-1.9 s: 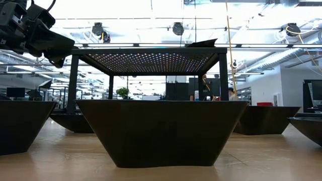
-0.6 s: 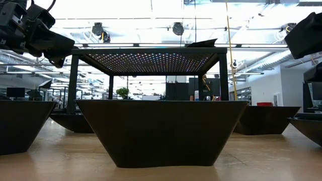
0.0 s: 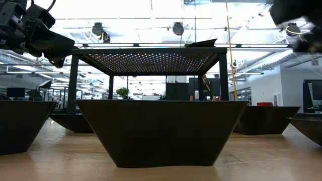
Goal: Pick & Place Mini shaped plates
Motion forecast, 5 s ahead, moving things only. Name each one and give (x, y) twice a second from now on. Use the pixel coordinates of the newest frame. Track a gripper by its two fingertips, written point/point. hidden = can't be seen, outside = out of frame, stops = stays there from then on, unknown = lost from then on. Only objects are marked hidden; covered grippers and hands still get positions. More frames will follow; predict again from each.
small black plate: (201, 45) (201, 45) (201, 45) (201, 45) (201, 45) (201, 45) (201, 45) (200, 47) (192, 53) hidden hidden
small black plate: (308, 47) (209, 1) (193, 29) (201, 39) (204, 43) (204, 44) (204, 44) (201, 47) (193, 53) hidden hidden
robot's right gripper: outside (215, 3)/(215, 3) (201, 26)/(201, 26) (206, 32)/(206, 32) (206, 35)/(208, 37) (214, 8)/(214, 13) (215, 37)/(215, 37) (205, 49)/(205, 49) (194, 56)/(194, 56) (190, 54)/(190, 54) (191, 50)/(191, 50)

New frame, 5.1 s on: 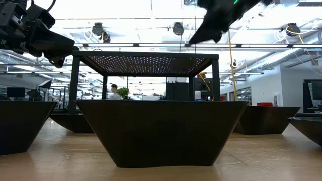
deep black mini dish: hidden hidden hidden hidden hidden hidden hidden hidden (309, 26) (207, 15) (192, 40)
robot's right gripper: (194, 41)/(194, 41) outside outside outside outside outside outside outside outside (217, 29)/(217, 29) (204, 47)/(204, 47)

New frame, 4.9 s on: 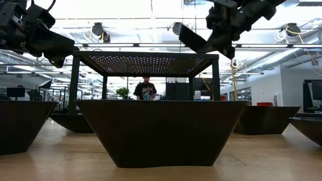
deep black mini dish: (193, 39) (189, 44) (188, 45) (189, 45) (187, 49) stops
deep black mini dish: (262, 120) (262, 120) (262, 120) (262, 120) (262, 120) (262, 120) (259, 119) (256, 119) (255, 119) (201, 1) (184, 18)
robot's right gripper: (205, 49)/(205, 49) (198, 41)/(199, 46) outside (202, 38)/(202, 38) (201, 46)/(201, 46) outside (239, 89)/(233, 89) (243, 109)/(239, 108) (246, 106)/(246, 106) (208, 10)/(208, 10) (197, 24)/(197, 24)

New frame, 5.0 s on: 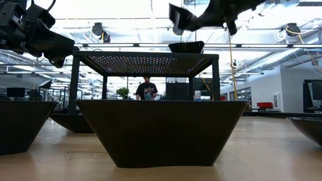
deep black mini dish: (184, 18) (185, 29) (186, 30) (187, 28) (185, 38) (186, 34) (186, 38) (189, 37) (189, 40) (187, 46) (185, 51)
robot's right gripper: (197, 24)/(197, 24) (197, 33)/(197, 33) (195, 27)/(195, 27) (194, 33)/(194, 33) (193, 37)/(193, 37) (189, 33)/(189, 33) (189, 35)/(189, 35) (192, 35)/(192, 35) (192, 34)/(192, 34) (185, 27)/(184, 28) (216, 22)/(214, 26)

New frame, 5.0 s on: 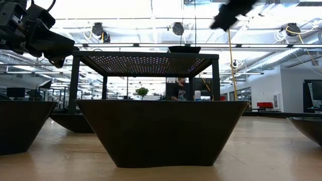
robot's left gripper: (80, 50)/(74, 44) (80, 49)/(74, 43) (82, 38)/(77, 31) (82, 20)/(76, 11) outside outside outside outside outside outside outside
robot's right gripper: (216, 22)/(214, 26) (259, 29)/(255, 31) (265, 31)/(259, 33) (255, 35)/(251, 37) (253, 22)/(250, 23) (254, 17)/(251, 19) stops

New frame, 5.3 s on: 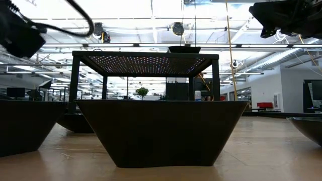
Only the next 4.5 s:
black mini dish: hidden hidden hidden hidden hidden hidden hidden hidden (128, 14) (174, 3)
robot's left gripper: outside outside outside outside outside outside outside outside (125, 17)/(125, 17) outside
robot's right gripper: (254, 18)/(251, 20) (254, 19)/(251, 21) (254, 19)/(251, 21) (254, 19)/(251, 21) (254, 19)/(251, 21) (254, 19)/(251, 21) (254, 19)/(251, 21) (254, 18)/(251, 20) (254, 15)/(250, 18) outside/(228, 9)

